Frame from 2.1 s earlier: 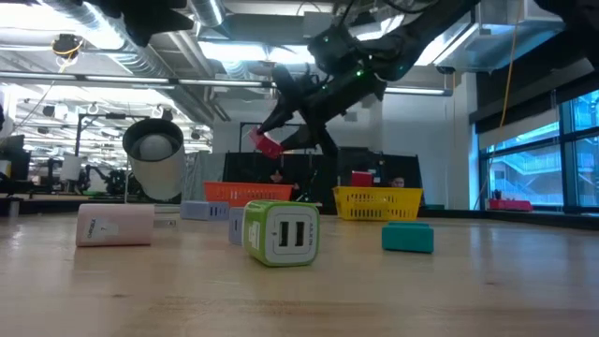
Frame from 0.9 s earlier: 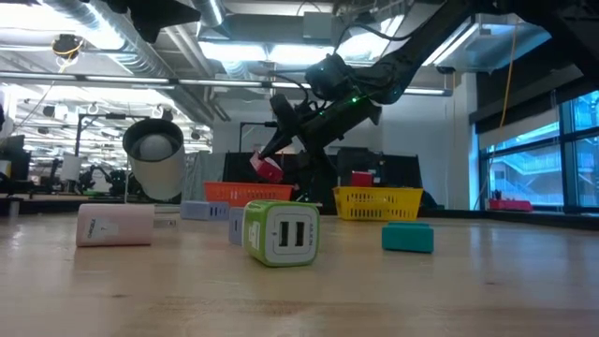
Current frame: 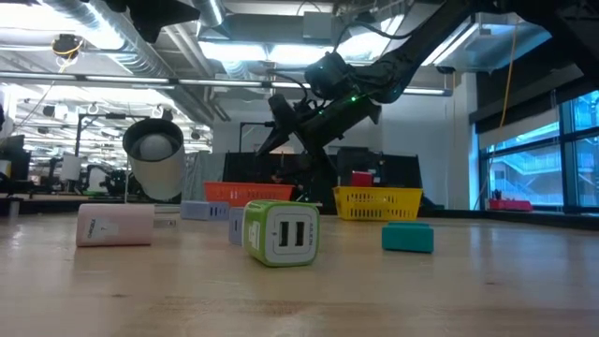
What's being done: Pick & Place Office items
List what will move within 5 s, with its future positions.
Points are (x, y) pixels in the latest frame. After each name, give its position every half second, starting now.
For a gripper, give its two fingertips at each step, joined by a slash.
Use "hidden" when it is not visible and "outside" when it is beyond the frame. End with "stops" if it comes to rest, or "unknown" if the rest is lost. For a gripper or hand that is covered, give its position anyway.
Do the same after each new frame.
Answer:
robot's left gripper: (199, 15)/outside (198, 20)/(191, 1) (197, 29)/(190, 12) (197, 32)/(191, 16) (197, 32)/(191, 15) (197, 31)/(191, 14) (204, 39)/(198, 22) (208, 25)/(199, 4) stops
robot's right gripper: (258, 156)/(276, 175) (257, 153)/(273, 171) (283, 115)/(291, 125) (329, 107)/(339, 120) (356, 106)/(364, 120) (372, 91)/(381, 115) (399, 106)/(406, 134) (401, 169)/(408, 182) (416, 204)/(412, 208) (403, 198)/(403, 207) (396, 228)/(398, 230)

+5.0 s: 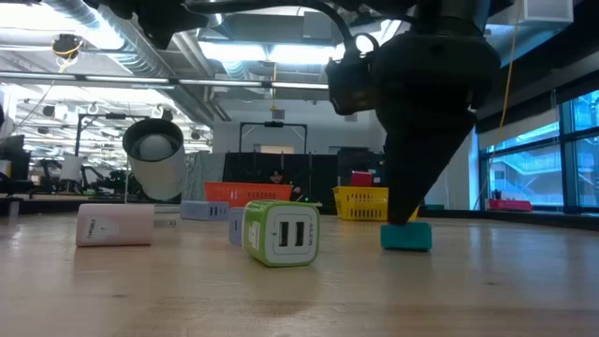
teal charger: (406, 236) (399, 236) (411, 237) (416, 237) (416, 237) (416, 237) (416, 237) (411, 234) (399, 227) (387, 220) (362, 202)
robot's right gripper: (396, 228)/(398, 230) (387, 230)/(395, 232) (398, 218)/(411, 224) (488, 184)/(448, 181) (457, 170)/(399, 164) (480, 191)/(403, 185) (457, 212)/(383, 202) (472, 244)/(397, 233) (461, 255)/(413, 247) (436, 249)/(403, 241) (362, 215)/(349, 209)

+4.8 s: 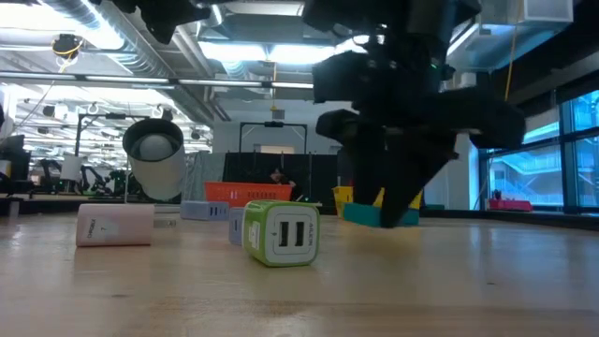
teal charger: (380, 215) (335, 183) (303, 155) (325, 151) (347, 146) (360, 143) hidden hidden hidden hidden hidden
robot's left gripper: (210, 13)/outside (210, 13)/outside (210, 13)/outside (212, 23)/(207, 5) (213, 26)/(209, 9) (213, 26)/(209, 9) (212, 29)/(208, 13) (211, 30)/(207, 13) (211, 29)/(206, 12) (209, 34)/(204, 18) (207, 41)/(203, 26)
robot's right gripper: (382, 225)/(361, 217) (327, 192)/(324, 189) (286, 147)/(295, 149) (297, 106)/(308, 113) (326, 112)/(336, 116) (351, 159)/(361, 162) (369, 191)/(380, 192) (362, 189)/(376, 191) (360, 186)/(375, 189) (350, 128)/(364, 136) (356, 68)/(364, 82)

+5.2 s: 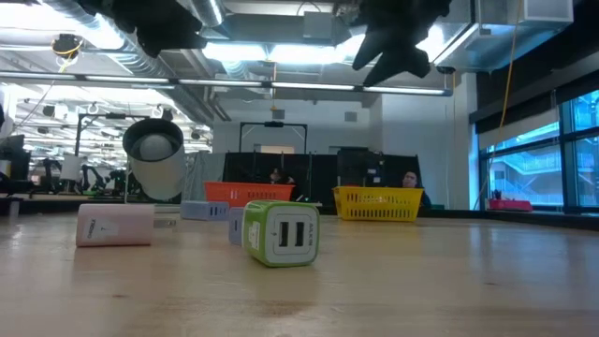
robot's left gripper: (206, 44)/(202, 30) (209, 38)/(205, 23) (209, 24)/(202, 5) (208, 27)/(200, 8) (211, 29)/(202, 10) (209, 22)/outside outside (195, 51)/(159, 21) (251, 96)/(217, 91) (267, 138)/(226, 141) (271, 137)/(224, 141)
robot's right gripper: (355, 69)/(365, 85) (342, 39)/(359, 68) (318, 89)/(344, 125) (304, 56)/(343, 122) (297, 147)/(342, 202) (269, 149)/(310, 193) (350, 79)/(366, 95) (387, 58)/(403, 67) (411, 76)/(424, 76) (415, 95)/(430, 89) (413, 101)/(429, 94)

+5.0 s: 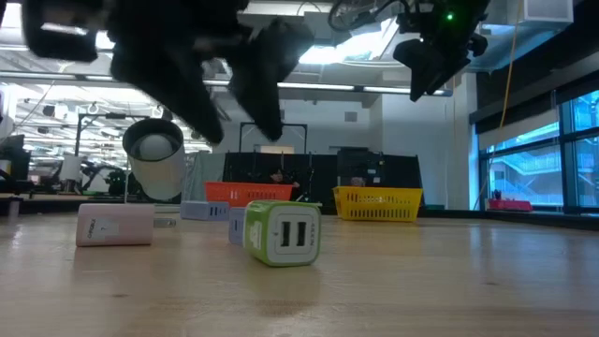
green and white USB charger: (281, 233) (281, 233) (278, 234) (273, 234) (276, 205) (299, 133) (322, 61) (287, 68) (263, 91) (255, 120) (249, 155)
robot's left gripper: (271, 137)/(224, 141) (299, 164)/(251, 172) (292, 202)/(239, 217) (291, 202)/(232, 214) (288, 231)/(243, 243) (312, 165)/(284, 172) (329, 67)/(322, 65) (294, 64)/(295, 59) (268, 95)/(269, 91) (258, 120)/(260, 117) (251, 155)/(254, 154)
robot's right gripper: (413, 101)/(429, 94) (408, 101)/(424, 96) (401, 99)/(417, 96) (400, 98)/(415, 96) (399, 95)/(413, 94) (399, 96)/(414, 93) (400, 100)/(416, 96) (406, 105)/(420, 100) (361, 70)/(374, 82) (359, 61)/(371, 77) (352, 60)/(364, 77)

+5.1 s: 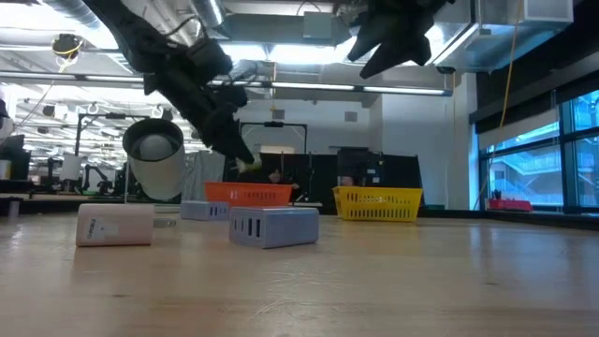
green and white USB charger: (248, 162) (243, 177) hidden hidden hidden hidden hidden hidden hidden hidden hidden
robot's left gripper: (249, 161)/(252, 160) (245, 183)/(248, 181) (244, 183)/(249, 181) (250, 166)/(256, 161) (247, 123)/(249, 109) (199, 130)/(194, 110) (159, 126)/(153, 101) (109, 181)/(89, 158) (116, 202)/(98, 184) (119, 227)/(104, 215) (126, 239)/(114, 234)
robot's right gripper: (352, 62)/(363, 79) (349, 68)/(361, 83) (349, 68)/(360, 83) (352, 79)/(363, 88) (369, 105)/(382, 105) stops

